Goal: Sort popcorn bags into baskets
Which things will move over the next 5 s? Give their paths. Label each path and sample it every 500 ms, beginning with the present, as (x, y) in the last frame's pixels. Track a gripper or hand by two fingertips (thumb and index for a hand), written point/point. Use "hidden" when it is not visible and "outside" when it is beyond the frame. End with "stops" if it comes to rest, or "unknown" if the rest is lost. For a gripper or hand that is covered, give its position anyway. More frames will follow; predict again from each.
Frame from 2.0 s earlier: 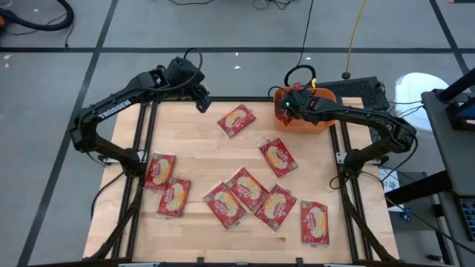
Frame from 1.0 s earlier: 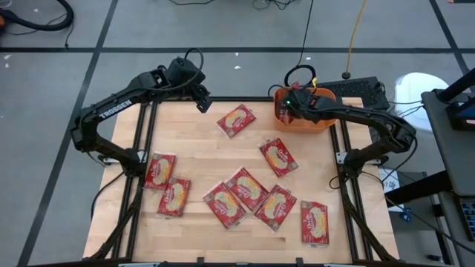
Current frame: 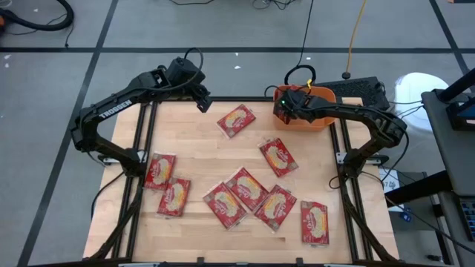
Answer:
robot's left gripper: (204, 88)/(209, 93) (204, 88)/(209, 93) (204, 88)/(210, 93) (204, 88)/(210, 93) (204, 88)/(210, 93) (204, 88)/(210, 93) (204, 88)/(209, 93) (204, 87)/(209, 93) (204, 87)/(209, 93) (204, 88)/(209, 93) (187, 120)/(193, 125)
robot's right gripper: (288, 110)/(290, 110) (287, 109)/(291, 110) (280, 104)/(288, 106) (281, 98)/(289, 99) (291, 82)/(295, 83) (297, 98)/(297, 98) (293, 101)/(293, 101) (287, 98)/(287, 98) (285, 89)/(285, 89) (285, 91)/(285, 91) (279, 110)/(279, 110)

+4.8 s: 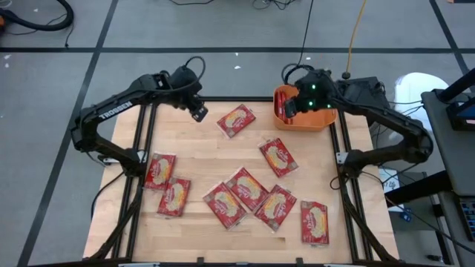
red popcorn bag: (160, 171) (160, 171) (160, 171) (160, 171) (160, 171) (159, 172) (159, 171) (180, 156) (204, 139) (221, 122) (221, 127)
robot's left gripper: (197, 103)/(202, 108) (174, 140)/(180, 144) (167, 151)/(173, 155) (170, 154)/(176, 157) (172, 153)/(178, 157) (169, 156)/(175, 160) (173, 156)/(173, 157) (187, 139)/(187, 139) (206, 113)/(206, 113) (221, 110)/(221, 110) (221, 111)/(221, 111)
robot's right gripper: (283, 105)/(283, 105) (278, 113)/(278, 113) (277, 112)/(277, 112) (277, 112)/(277, 112) (275, 116)/(275, 116) (273, 117)/(273, 117) (273, 117)/(273, 117) (273, 117)/(273, 117) (263, 107)/(264, 106) (256, 102)/(257, 98) (241, 111)/(242, 103)

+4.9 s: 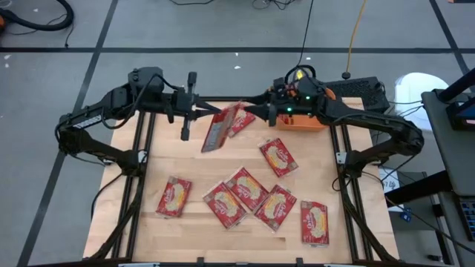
red popcorn bag: (221, 128) (221, 124) (219, 123) (224, 117) (241, 106) (257, 97) (260, 97) (260, 90) (258, 85) (253, 77) (256, 73)
robot's left gripper: (221, 111)/(221, 111) (221, 111)/(221, 111) (221, 104)/(221, 104) (217, 97)/(217, 103) (213, 89)/(217, 103) (242, 100)/(242, 114) (244, 102)/(244, 104) (242, 89)/(242, 91) (240, 83)/(241, 84) (236, 73)/(236, 74) (234, 59)/(234, 60)
robot's right gripper: (244, 108)/(246, 101) (230, 115)/(228, 108) (231, 116)/(230, 113) (233, 109)/(232, 109) (257, 94)/(256, 94) (271, 93)/(271, 92) (270, 95)/(270, 93) (273, 89)/(272, 85) (278, 86)/(274, 82) (283, 88)/(276, 92) (284, 72)/(278, 78)

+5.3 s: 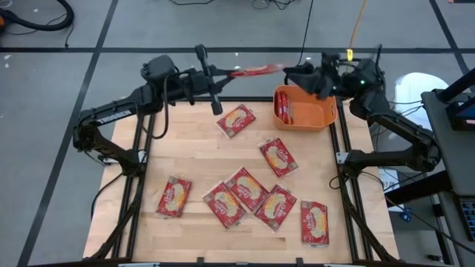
red popcorn bag: (258, 71) (272, 84) (278, 87) (283, 82) (292, 82) (300, 89) (304, 96) (300, 102) (295, 105) (290, 107) (287, 108)
hand on the right: outside outside outside outside outside outside outside (347, 261)/(356, 250) (337, 256)/(348, 243) (329, 251)/(343, 242) (324, 248)/(341, 241)
robot's left gripper: (241, 71)/(241, 72) (253, 86)/(253, 87) (260, 89)/(260, 91) (259, 85)/(260, 90) (229, 63)/(240, 77) (214, 87)/(224, 94) (210, 95)/(218, 102) stops
robot's right gripper: (289, 73)/(285, 67) (289, 86)/(287, 73) (281, 89)/(281, 81) (281, 86)/(280, 83) (295, 82)/(295, 79) (301, 84)/(301, 81) (308, 89)/(307, 87) (311, 101)/(310, 99) (304, 107)/(302, 106) (295, 105)/(293, 102) (292, 104)/(289, 99)

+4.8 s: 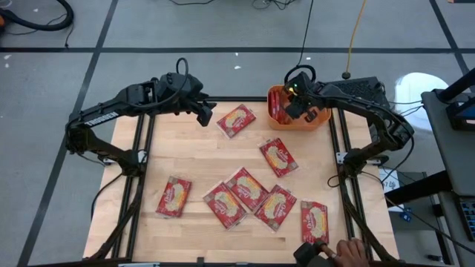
robot's left gripper: (209, 96)/(216, 104) (208, 95)/(216, 102) (204, 88)/(213, 94) (202, 84)/(210, 91) (203, 85)/(211, 93) (203, 86)/(211, 93) (203, 86)/(211, 93) (203, 85)/(211, 93) (203, 85)/(211, 92) (225, 81)/(234, 88) (248, 94)/(255, 98)
robot's right gripper: (292, 106)/(289, 101) (291, 94)/(294, 89) (283, 92)/(288, 97) (284, 99)/(293, 107) (287, 99)/(295, 106) (287, 103)/(292, 108) (291, 103)/(294, 105) (287, 103)/(288, 104) stops

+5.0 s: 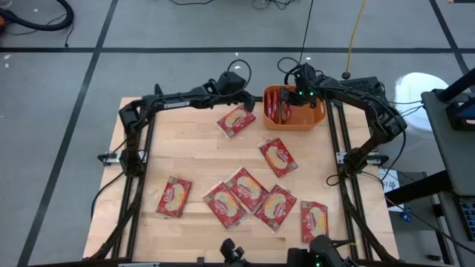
robot's left gripper: (248, 94)/(255, 98) (253, 99)/(260, 105) (251, 99)/(258, 104) (240, 108)/(247, 113) (234, 122)/(242, 127) (214, 133)/(223, 138) (216, 138)/(224, 144) (214, 154)/(222, 162) (214, 170)/(221, 179) (217, 170)/(225, 178) (222, 166)/(230, 175)
robot's right gripper: (285, 102)/(287, 102) (283, 102)/(284, 102) (276, 98)/(280, 100) (281, 93)/(286, 94) (290, 103)/(296, 103) (288, 102)/(292, 100) (285, 132)/(289, 128) (292, 158)/(298, 158) (293, 164)/(299, 164) (291, 169)/(298, 170) (291, 169)/(291, 169)

